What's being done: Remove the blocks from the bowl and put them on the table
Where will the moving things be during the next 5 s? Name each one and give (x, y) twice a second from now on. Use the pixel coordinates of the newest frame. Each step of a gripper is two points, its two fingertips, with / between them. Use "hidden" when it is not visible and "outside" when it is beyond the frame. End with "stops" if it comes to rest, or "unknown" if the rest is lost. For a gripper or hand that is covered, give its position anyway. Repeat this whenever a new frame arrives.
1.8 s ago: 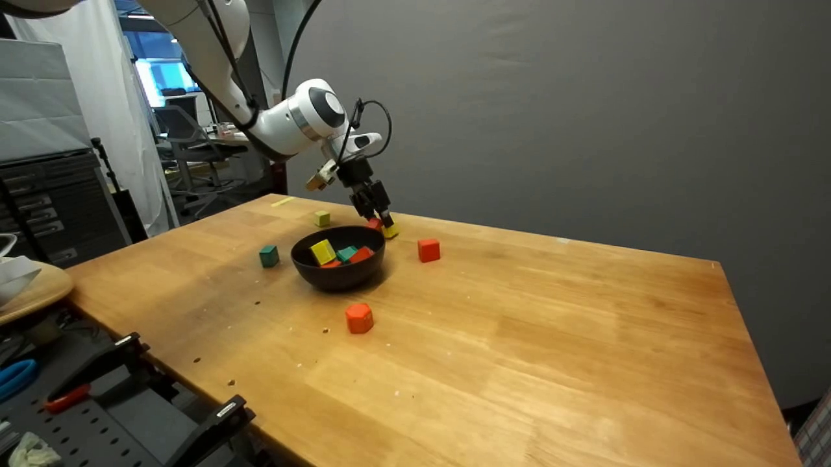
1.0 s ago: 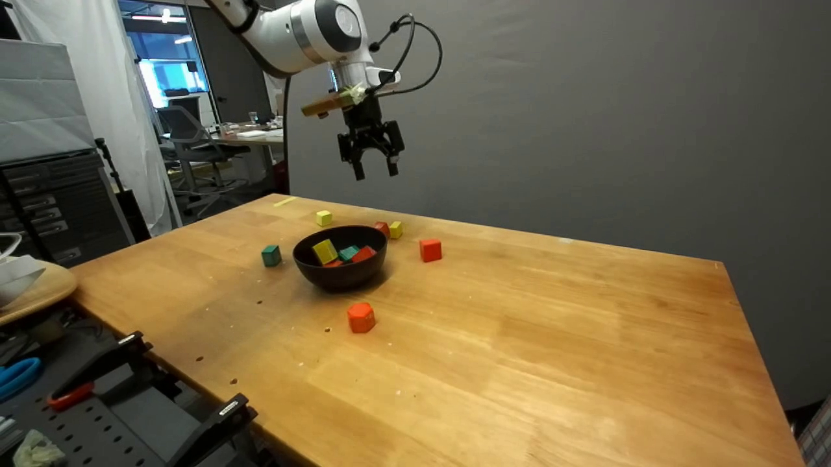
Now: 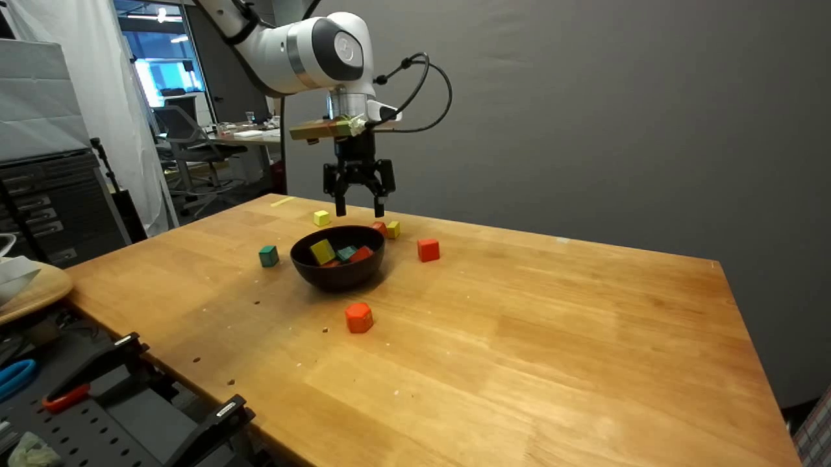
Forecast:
teal rectangular block: (347, 254) (347, 254) (347, 254) (346, 254) hidden hidden hidden (328, 240) (284, 227) (225, 230) (173, 273)
gripper: (380, 217)/(344, 217) (375, 228)/(340, 226) (370, 237)/(339, 233) (365, 255)/(336, 247) (361, 267)/(346, 255) (355, 268)/(347, 259) (352, 272)/(348, 264) (346, 263)/(340, 254) (308, 227)/(302, 219) (240, 240)/(233, 232) (184, 290)/(175, 279)

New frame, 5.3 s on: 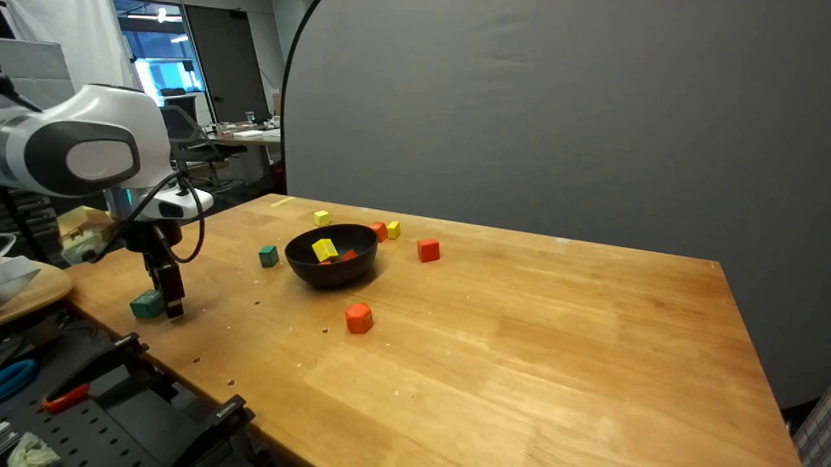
gripper: (175, 313)/(163, 294) (201, 307)/(191, 285) (220, 311)/(204, 293) (246, 264)/(224, 250) (296, 232)/(277, 216) (304, 228)/(283, 212) (315, 219)/(296, 196) (348, 274)/(332, 250) (345, 274)/(331, 253) (344, 259)/(339, 252) (329, 242)/(326, 239)

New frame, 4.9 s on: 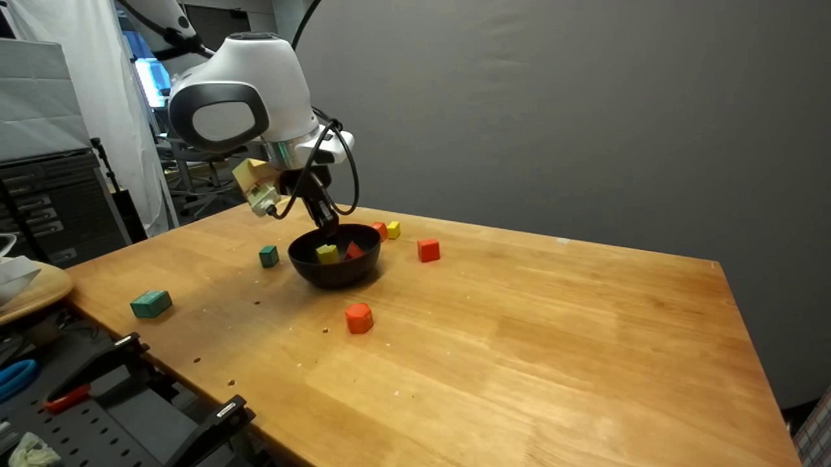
yellow hexagonal block: (327, 254) (327, 254) (327, 254) (327, 254) (327, 254) (320, 245) (294, 239) (259, 236) (239, 281) (235, 300) (235, 300)
flat red block: hidden hidden hidden hidden hidden (317, 257) (291, 255) (253, 253) (228, 299) (225, 321) (226, 322)
gripper: (332, 243)/(330, 241) (320, 242)/(308, 227) (321, 247)/(307, 223) (333, 259)/(321, 235) (337, 274)/(327, 253) (335, 266)/(326, 247) (299, 251)/(291, 231) (253, 247)/(248, 227) (237, 306)/(241, 281) (238, 322)/(248, 290) (268, 272)/(266, 242)

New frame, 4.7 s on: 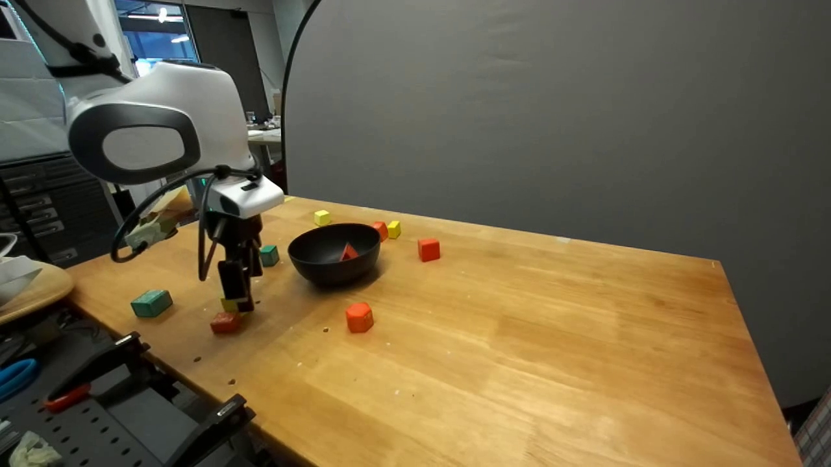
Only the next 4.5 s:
red triangular block: (349, 254) (349, 254) (349, 254) (349, 254) (349, 254) (348, 254) (343, 249) (362, 236) (416, 257) (442, 293)
gripper: (246, 311)/(254, 279) (283, 256)/(275, 228) (324, 240)/(307, 218) (314, 220)/(302, 198) (343, 248)/(332, 225) (354, 264)/(344, 244) (355, 259)/(350, 249) (365, 233)/(361, 222) (429, 257)/(428, 240) (448, 302)/(450, 276)

